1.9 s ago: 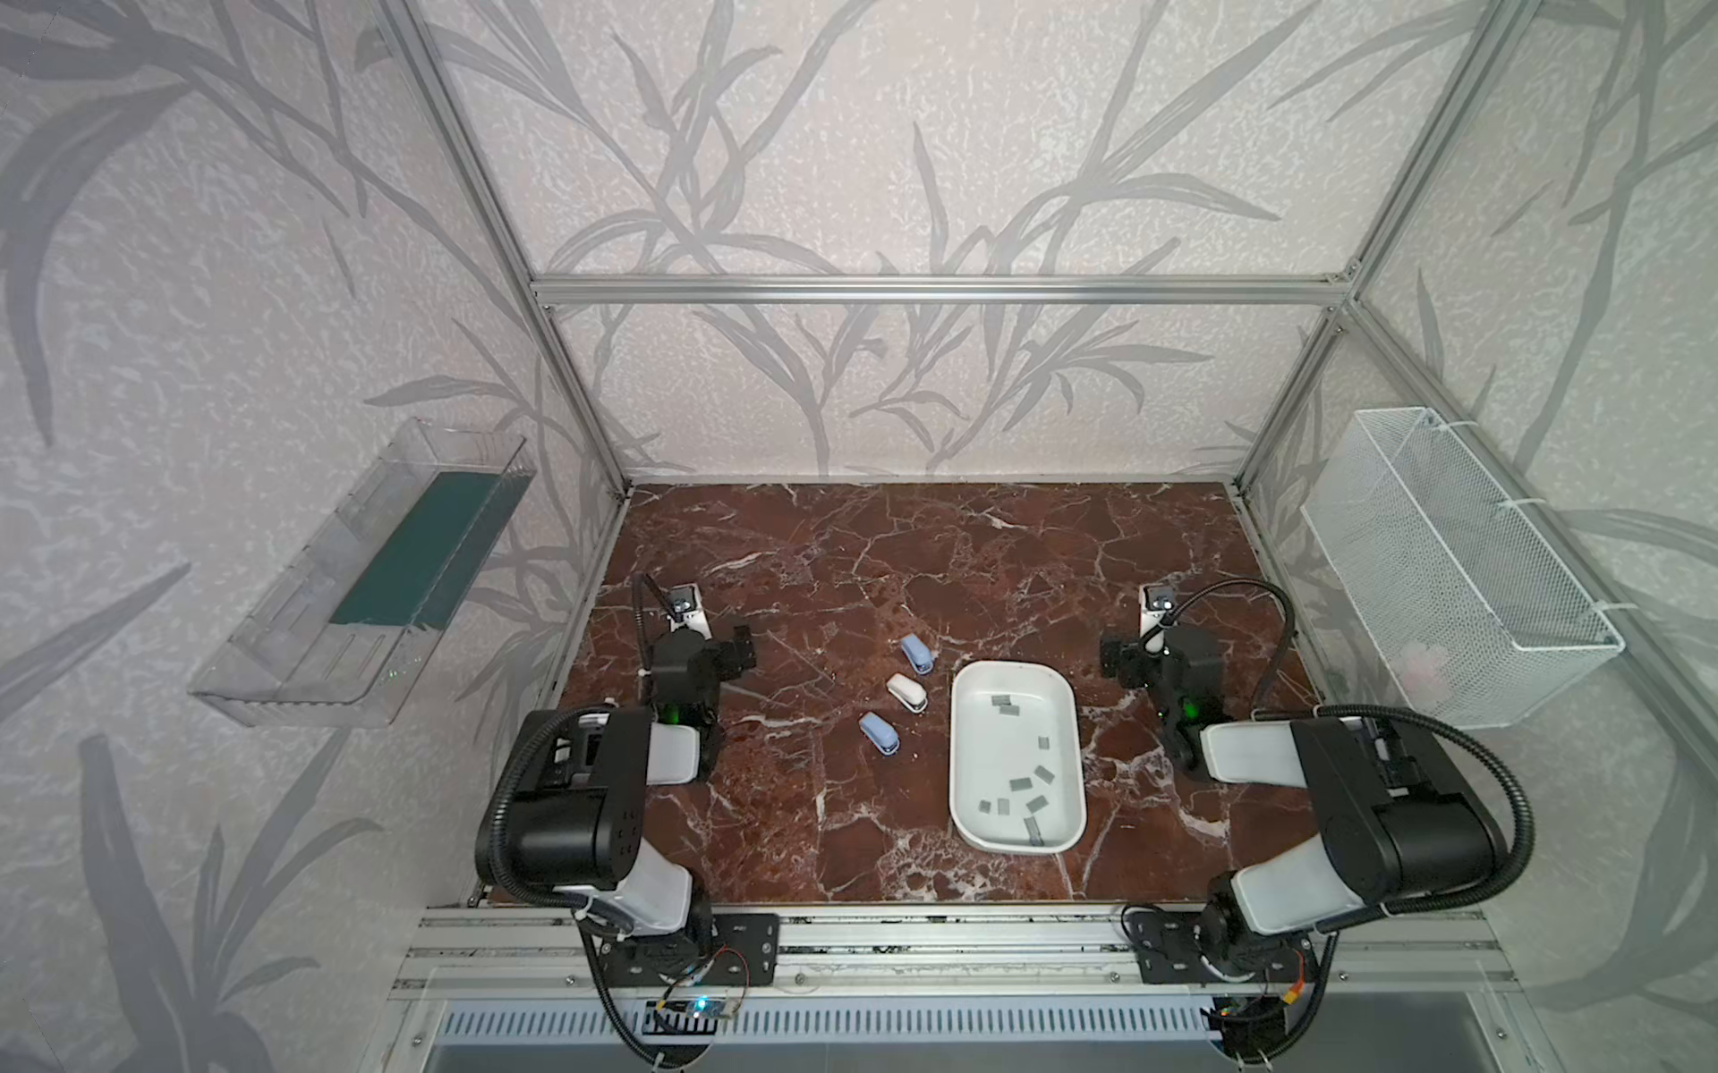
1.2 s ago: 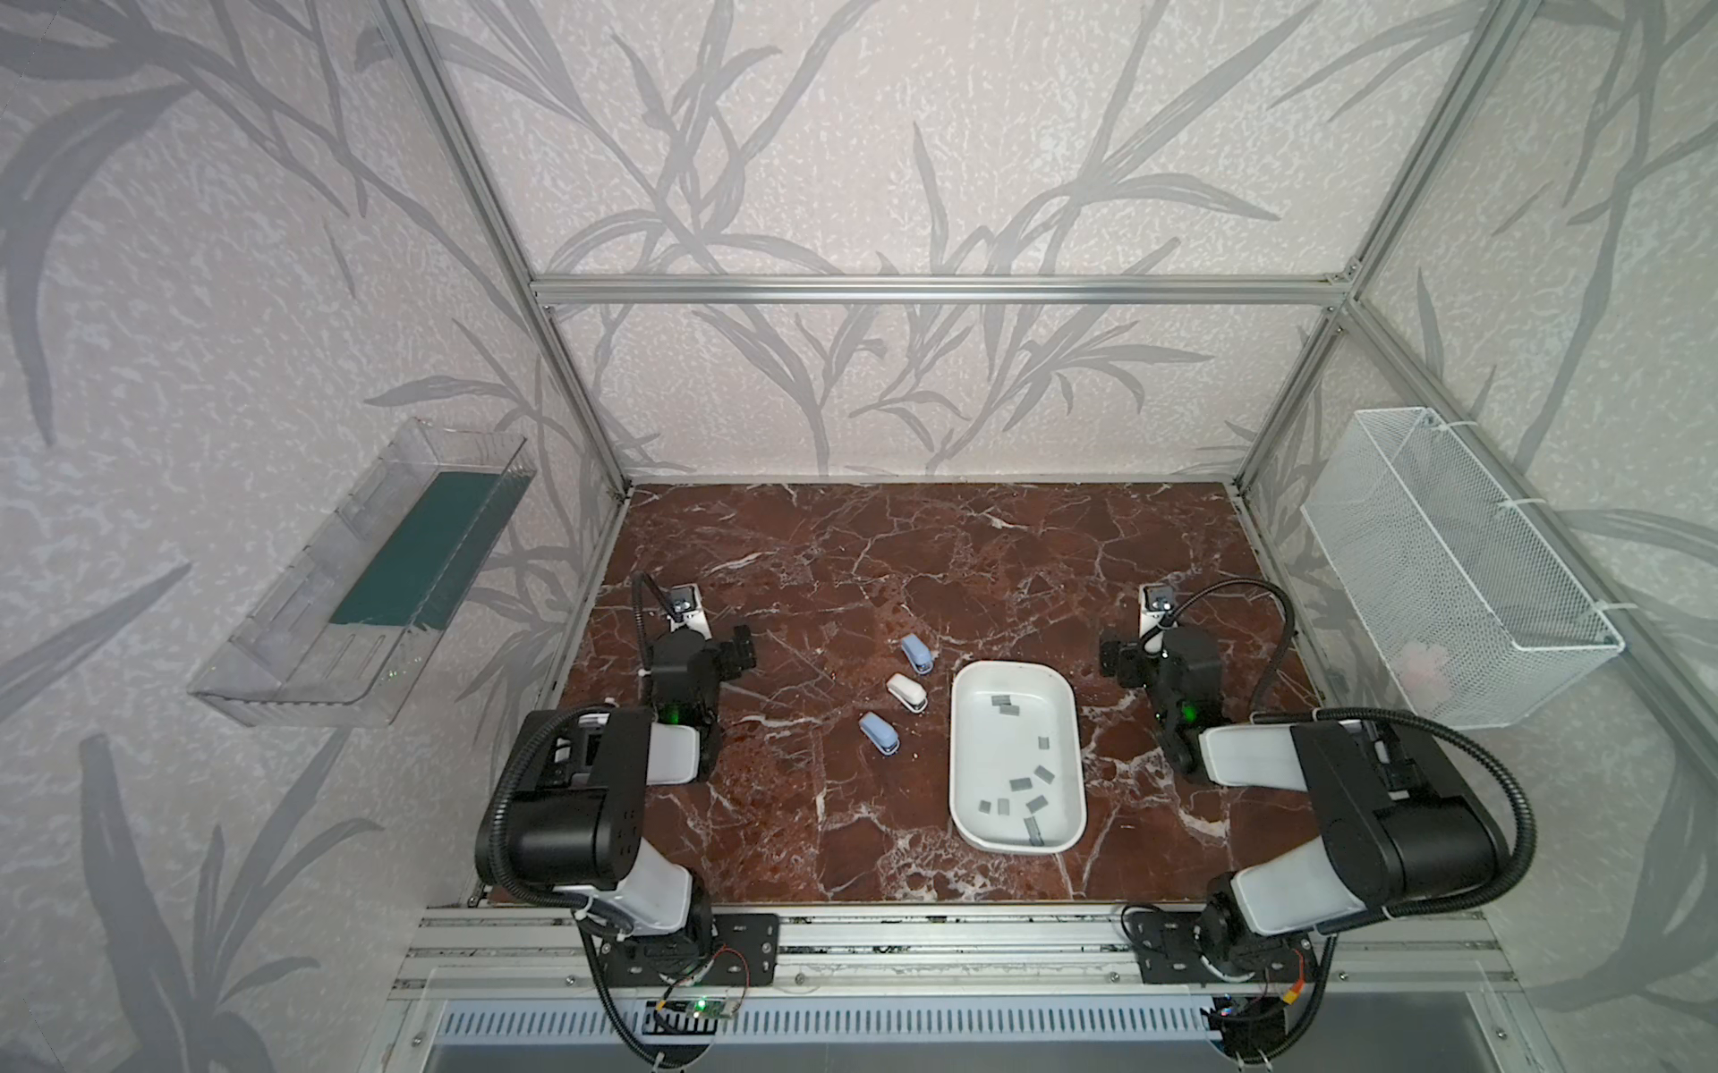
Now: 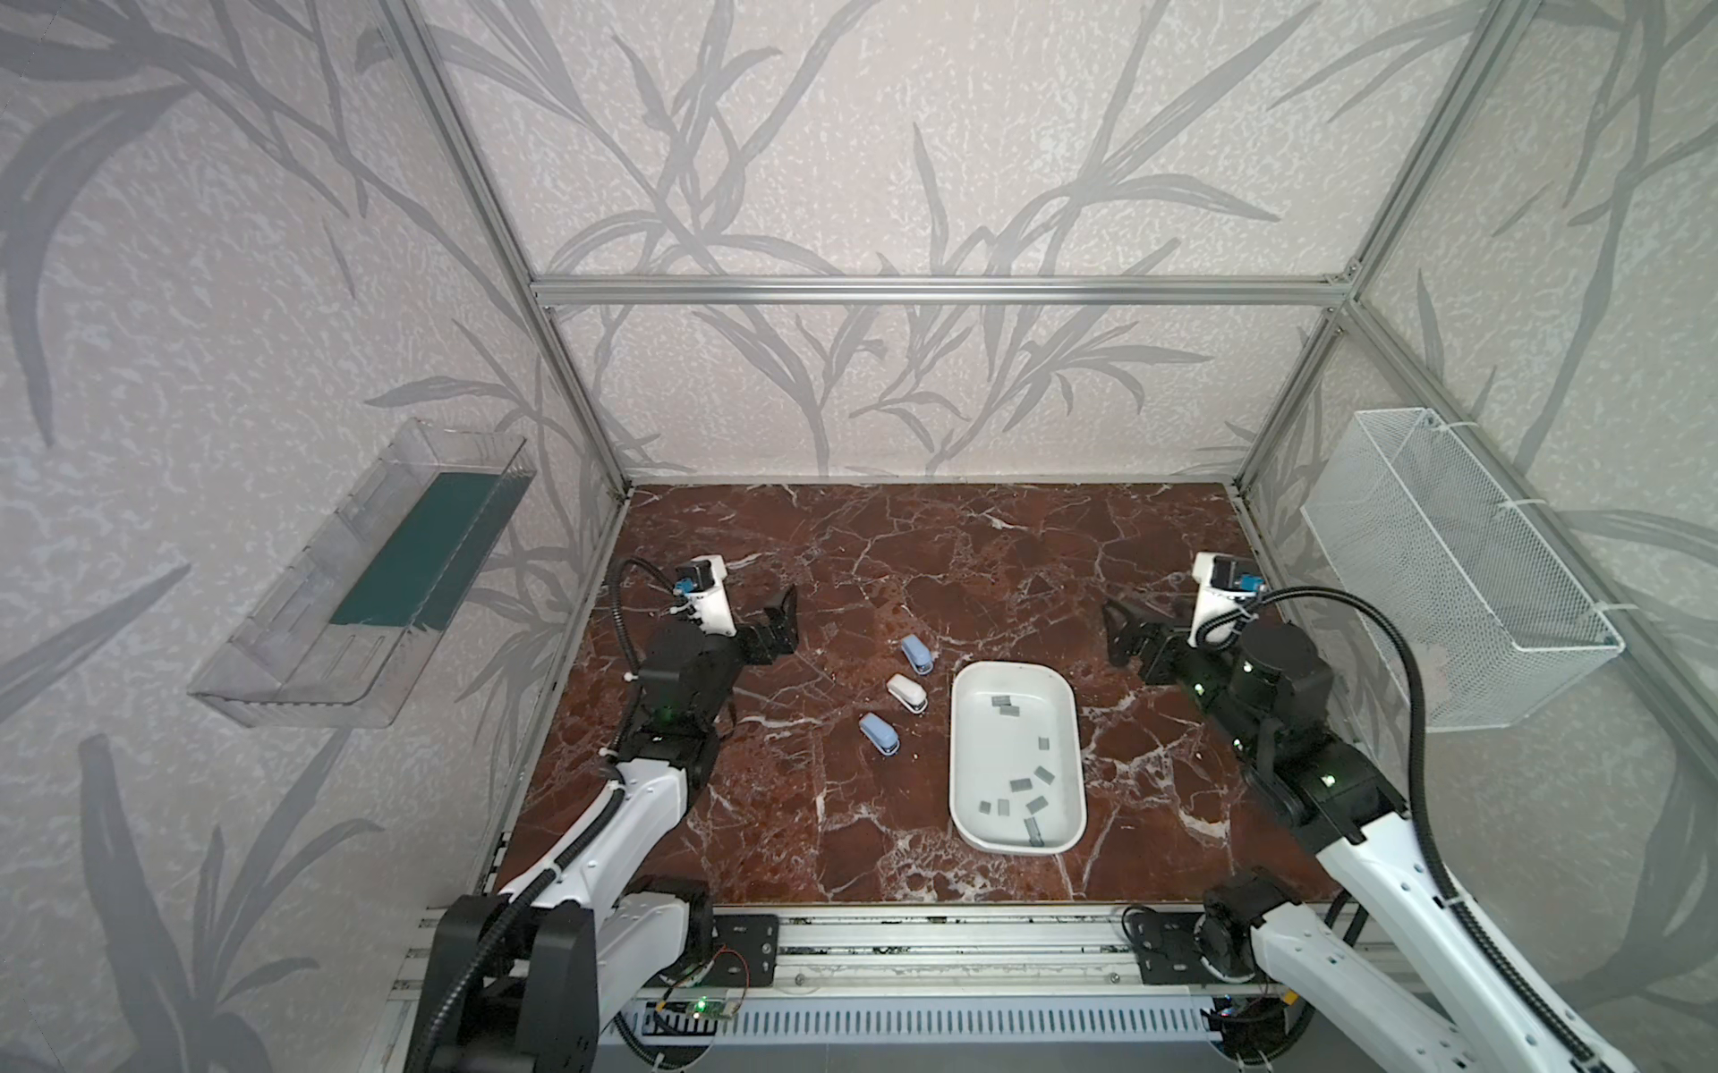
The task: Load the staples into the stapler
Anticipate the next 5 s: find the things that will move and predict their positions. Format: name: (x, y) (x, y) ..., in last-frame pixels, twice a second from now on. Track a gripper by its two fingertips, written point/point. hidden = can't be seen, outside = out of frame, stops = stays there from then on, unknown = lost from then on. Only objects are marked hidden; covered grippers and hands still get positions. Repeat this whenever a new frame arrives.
white tray of staples: (1017, 756) (1020, 755) (1023, 754) (1063, 746) (1076, 740) stops
robot's left gripper: (733, 587)/(794, 588) (830, 586)/(870, 617) (903, 612)/(911, 666) (905, 662)/(898, 704) (901, 716)/(889, 757) (894, 715)/(880, 755) (894, 715)/(884, 742) (905, 716)/(893, 746) (905, 725)/(896, 745) stops
robot's right gripper: (1099, 603)/(1164, 604) (1066, 728)/(1122, 732) (1076, 744)/(1113, 745) (1110, 721)/(1132, 721) (1110, 695)/(1150, 697) (1096, 685)/(1150, 685) (1090, 684)/(1143, 683) (1088, 687)/(1141, 686) (1088, 688)/(1141, 687) (1081, 684)/(1133, 681) (1077, 687)/(1128, 683)

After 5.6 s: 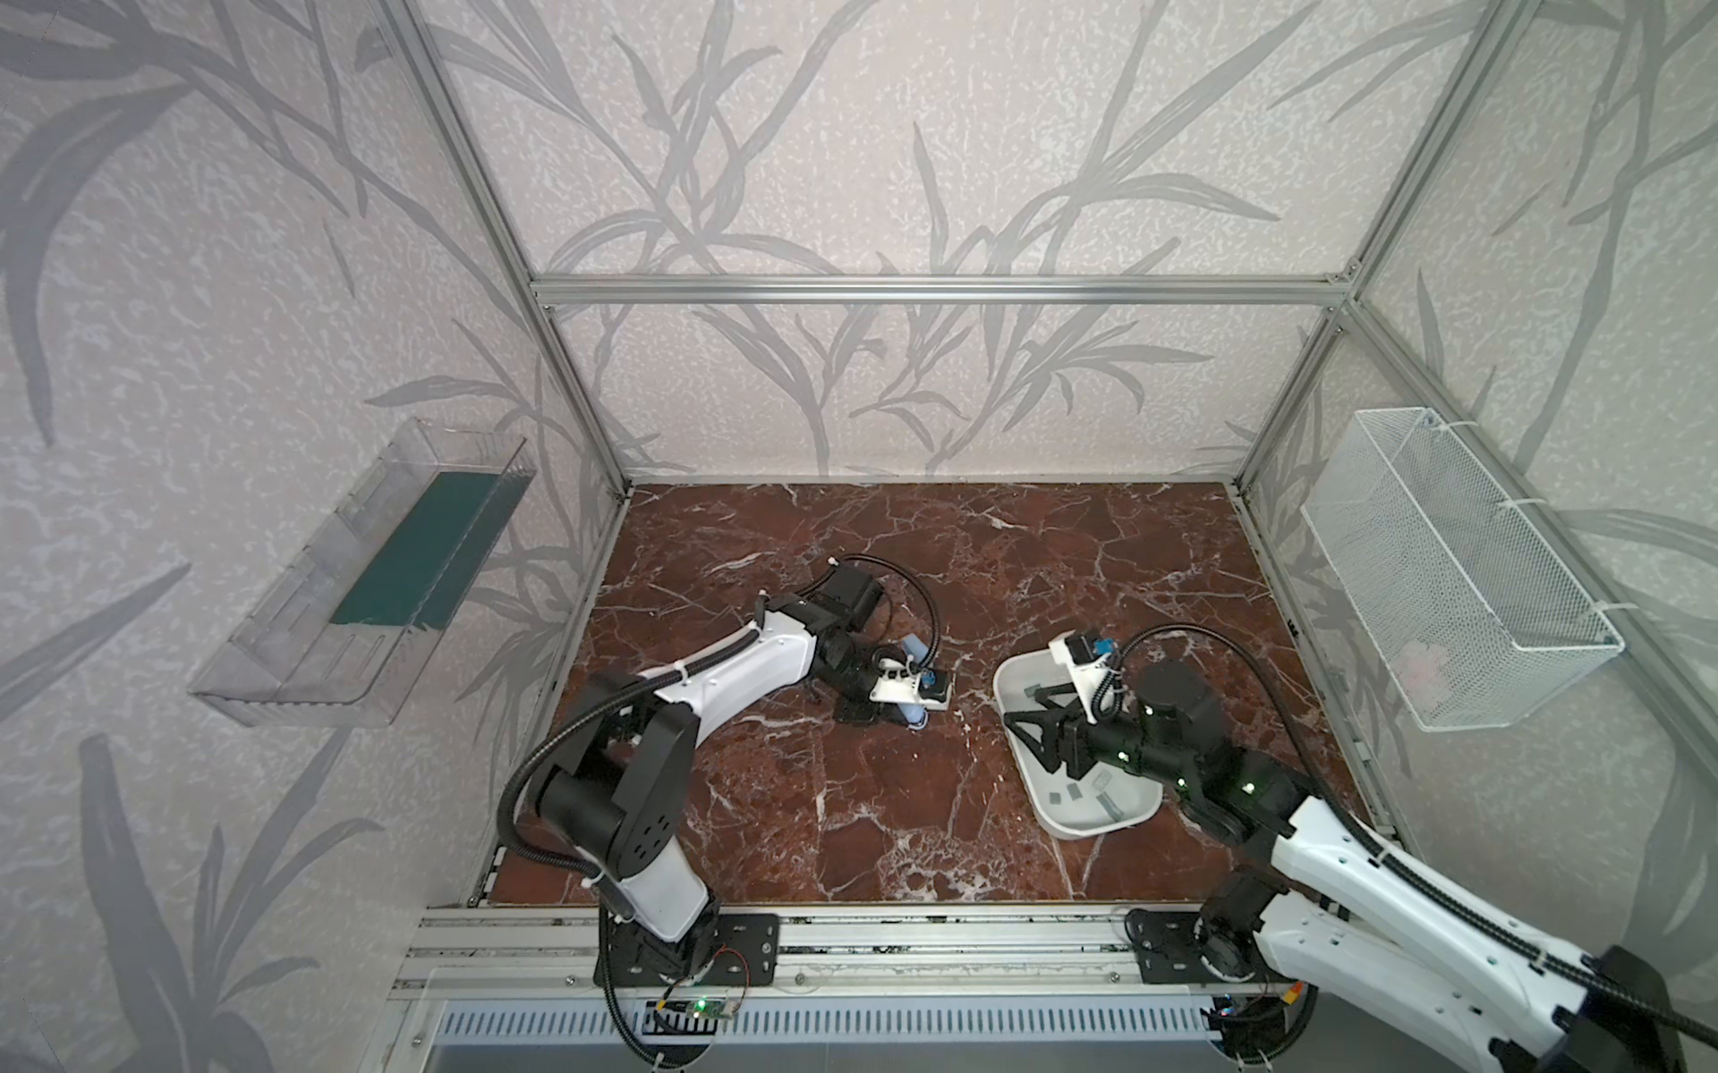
blue mini stapler: (905, 708) (922, 708) (931, 710) (935, 718) (936, 725) stops
robot's left gripper: (918, 707)/(914, 721) (929, 717)/(929, 732) (942, 708)/(944, 724) (947, 720)/(948, 736) (949, 725)/(949, 742) (947, 731)/(947, 748) (948, 742)/(947, 759) (940, 742)/(940, 758) (927, 744)/(927, 760) (921, 728)/(920, 746) (925, 728)/(924, 746)
robot's right gripper: (1006, 717)/(1034, 695) (970, 677)/(986, 673) (957, 702)/(968, 699) (972, 719)/(979, 707) (960, 751)/(969, 732) (953, 752)/(960, 733) (951, 760)/(959, 736) (940, 752)/(945, 739) (931, 753)/(936, 740) (954, 763)/(955, 762) (957, 740)/(964, 731)

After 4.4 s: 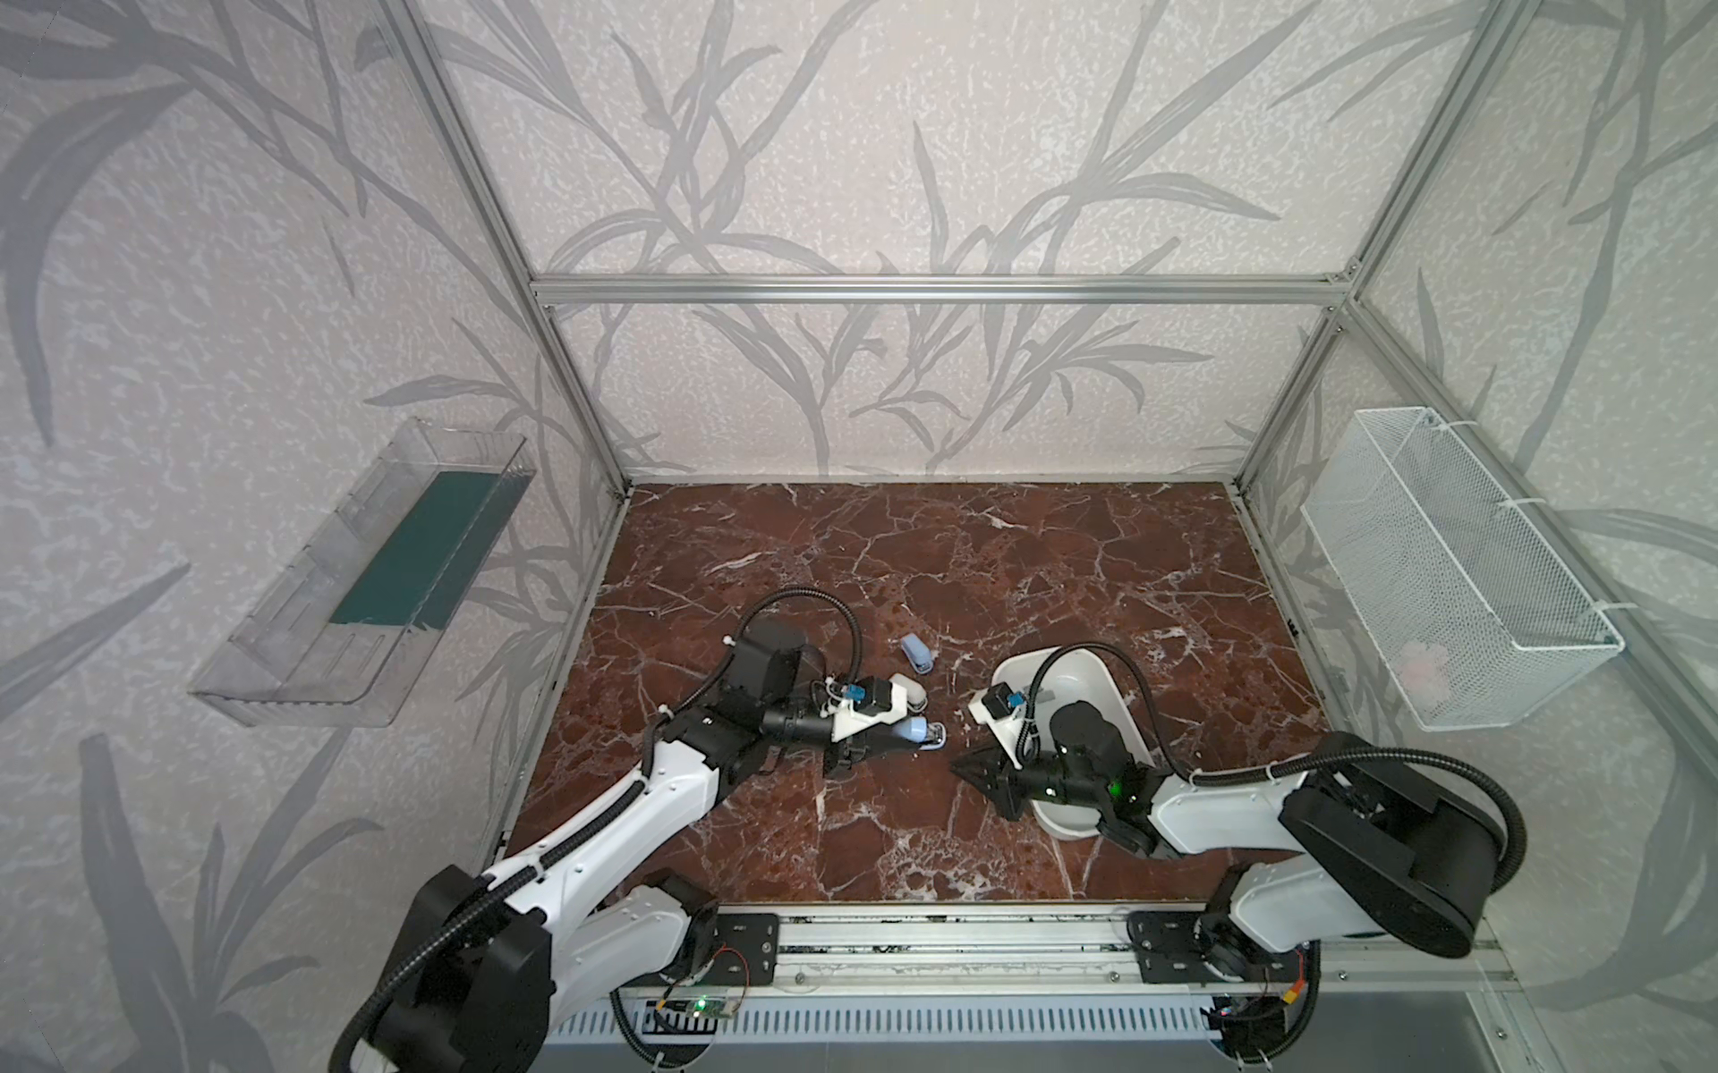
robot's left gripper: (921, 731)/(920, 748) (926, 729)/(924, 746) (927, 735)/(926, 751) (927, 738)/(926, 755) (927, 729)/(927, 746) (927, 724)/(927, 741) (923, 724)/(923, 741) (917, 720)/(918, 737) (919, 714)/(921, 734) (917, 691)/(925, 719) (920, 685)/(931, 720)
robot's right gripper: (950, 767)/(952, 764) (959, 752)/(966, 744) (943, 727)/(953, 718) (932, 726)/(942, 719) (935, 730)/(946, 723) (929, 740)/(940, 734) (926, 734)/(936, 730) (920, 726)/(925, 725) (924, 720)/(928, 719) stops

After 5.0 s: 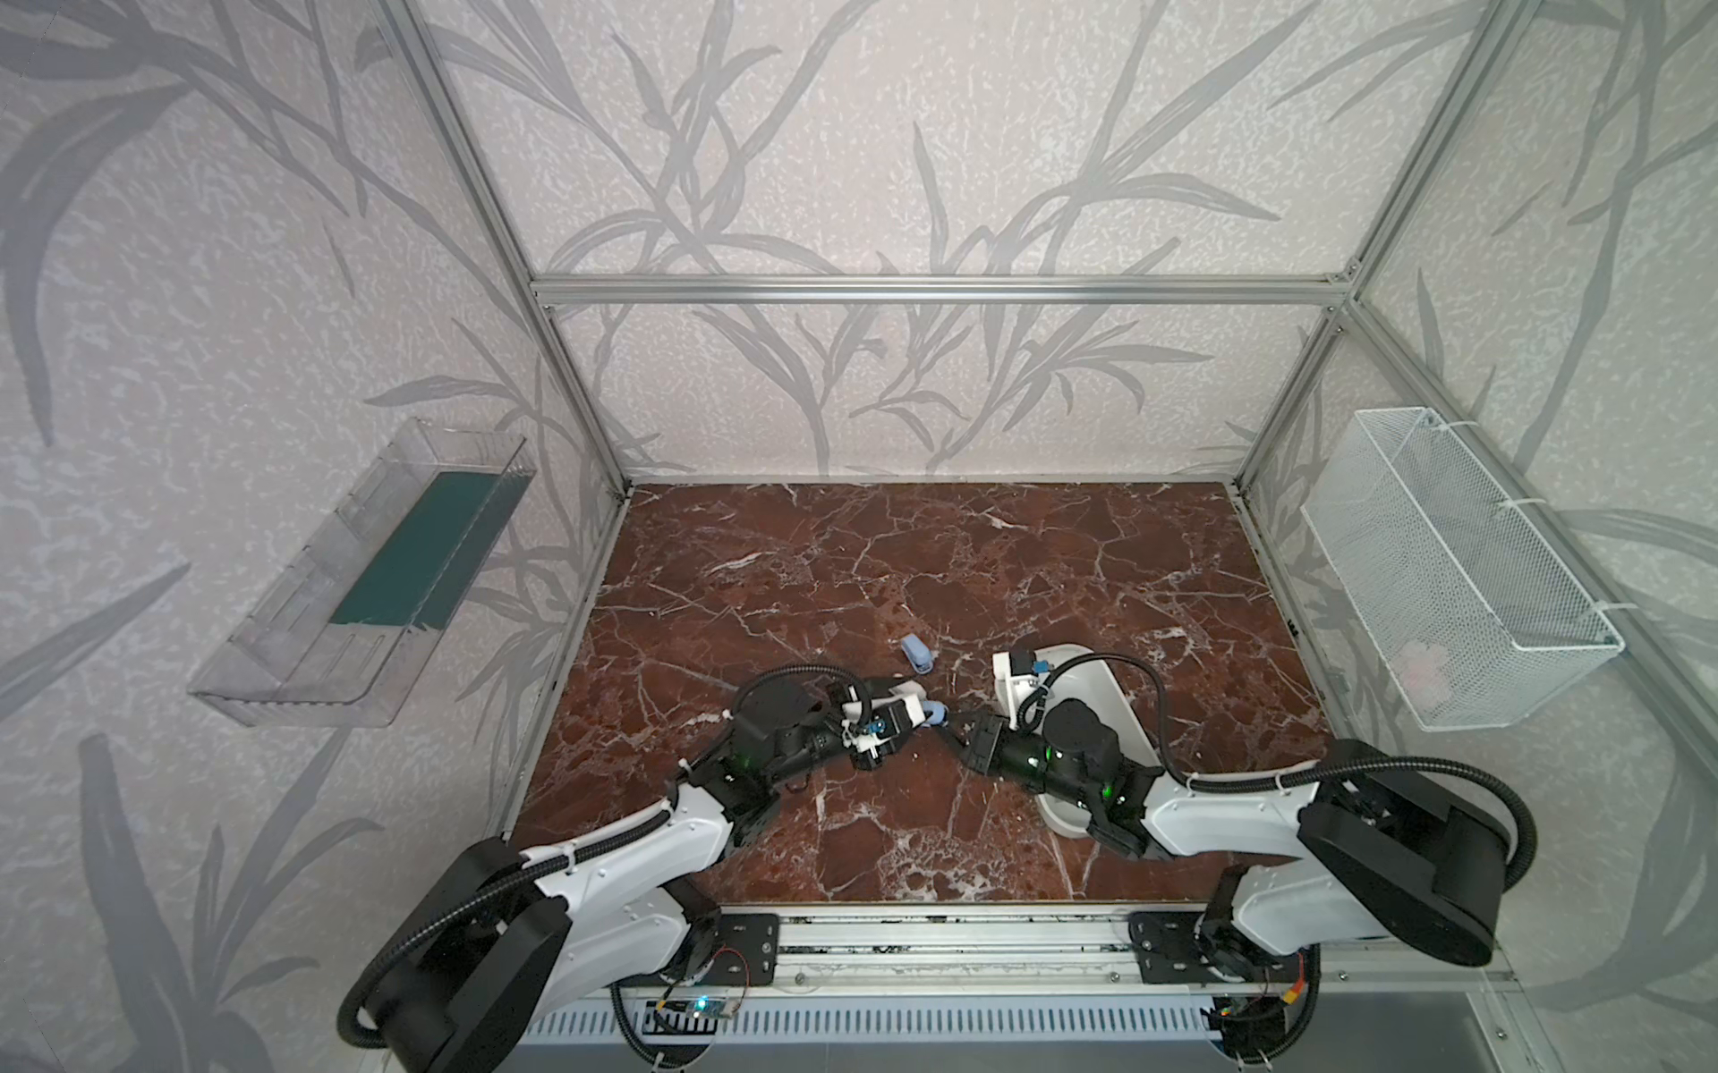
blue mini stapler: (926, 711) (940, 700) (936, 704) (938, 701) (940, 692) (920, 707) (884, 730) (836, 753) stops
robot's left gripper: (920, 685)/(931, 720) (925, 707)/(933, 738) (926, 689)/(938, 720) (934, 688)/(942, 707) (911, 641)/(926, 661) (845, 613)/(877, 638) (823, 603)/(860, 629) (830, 609)/(865, 637) (837, 611)/(870, 640) (917, 654)/(920, 689) (915, 686)/(909, 717)
robot's right gripper: (933, 719)/(939, 720) (948, 705)/(954, 706) (945, 711)/(952, 712) (941, 710)/(947, 712) (937, 707)/(943, 709) (935, 728)/(942, 729) (901, 743)/(908, 744) (856, 762)/(864, 764) (856, 763)/(881, 766) (912, 742)/(938, 743) (971, 739)/(1000, 738)

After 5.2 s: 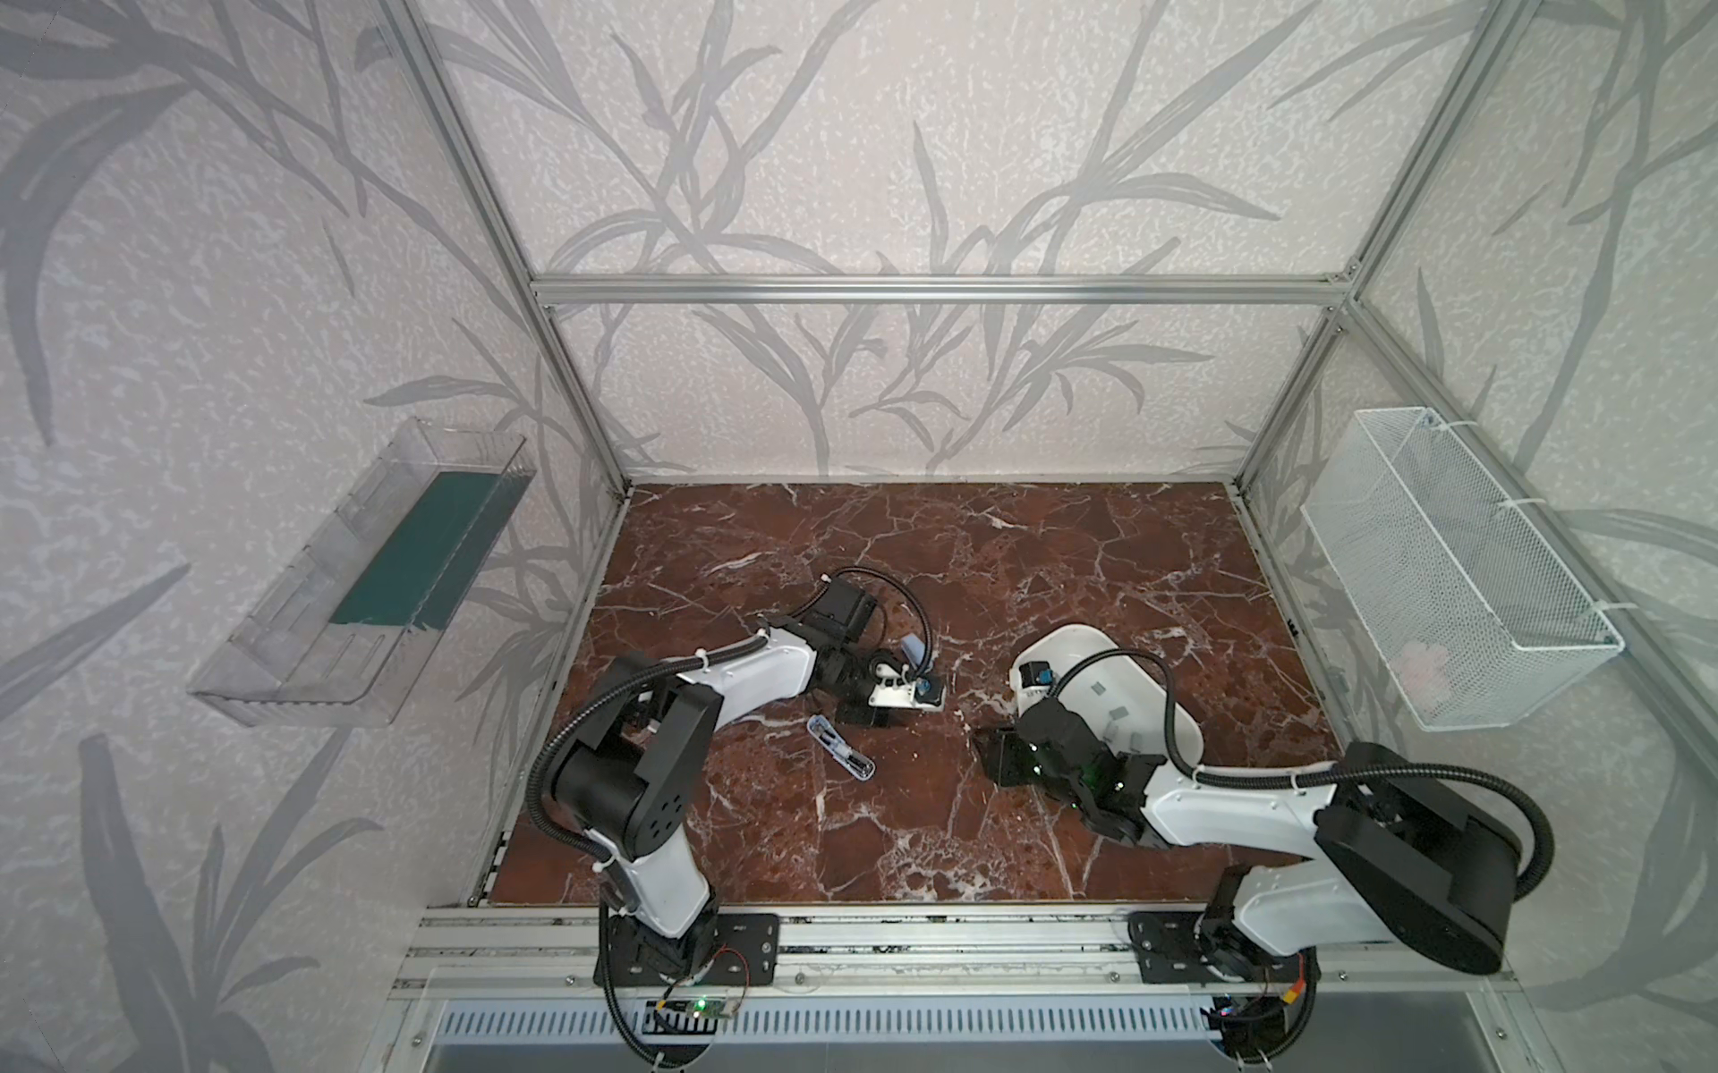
white mini stapler: (907, 692) (908, 688) (910, 687) (910, 687) (910, 687) (916, 697) (942, 739) (945, 724) stops
robot's left gripper: (915, 691)/(908, 722) (917, 666)/(910, 697) (925, 660)/(917, 691) (928, 672)/(920, 695) (926, 679)/(918, 701) (928, 690)/(923, 703) (954, 734)/(948, 748) (955, 718)/(950, 733) stops
robot's right gripper: (975, 734)/(1003, 732) (972, 738)/(1000, 735) (972, 740)/(1000, 737) (975, 743)/(1004, 741) (975, 743)/(1004, 741) (975, 738)/(1003, 738) (956, 717)/(970, 719) (963, 726)/(976, 727) (960, 726)/(968, 727) (962, 721)/(963, 722) (964, 714)/(975, 714)

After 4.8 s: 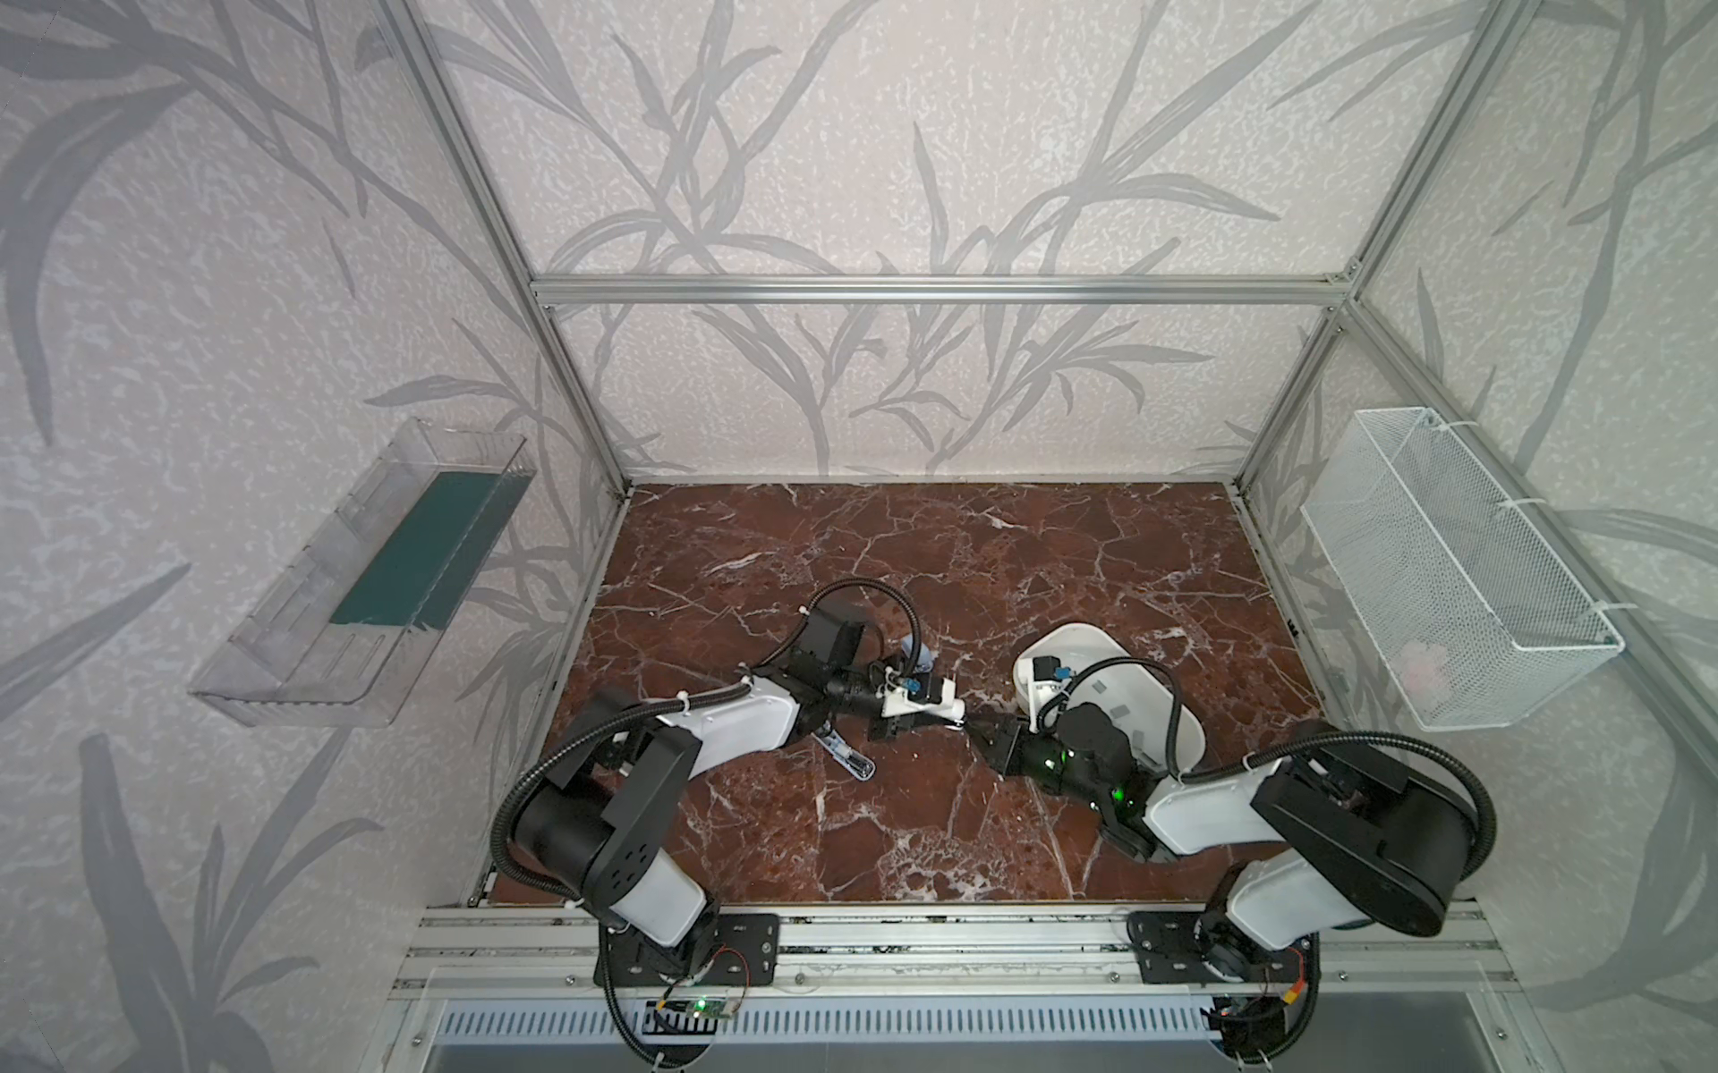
white mini stapler: (942, 716) (942, 714) (942, 714) (942, 714) (942, 712) (940, 704) (941, 697) (940, 695) (927, 713) (911, 720) (901, 720)
robot's left gripper: (959, 708)/(957, 724) (959, 709)/(957, 725) (958, 711)/(956, 726) (957, 712)/(955, 728) (959, 715)/(956, 730) (955, 706)/(953, 722) (951, 697)/(951, 714) (948, 657)/(956, 689) (904, 602)/(923, 625) (875, 594)/(898, 618) (881, 606)/(900, 631)
robot's right gripper: (961, 720)/(967, 720) (972, 714)/(985, 713) (965, 717)/(979, 716) (963, 719)/(978, 717) (957, 718)/(972, 717) (952, 708)/(959, 708) (949, 699)/(953, 700) (957, 684)/(962, 686) (952, 708)/(958, 709) (941, 721)/(948, 723) (925, 720)/(933, 722)

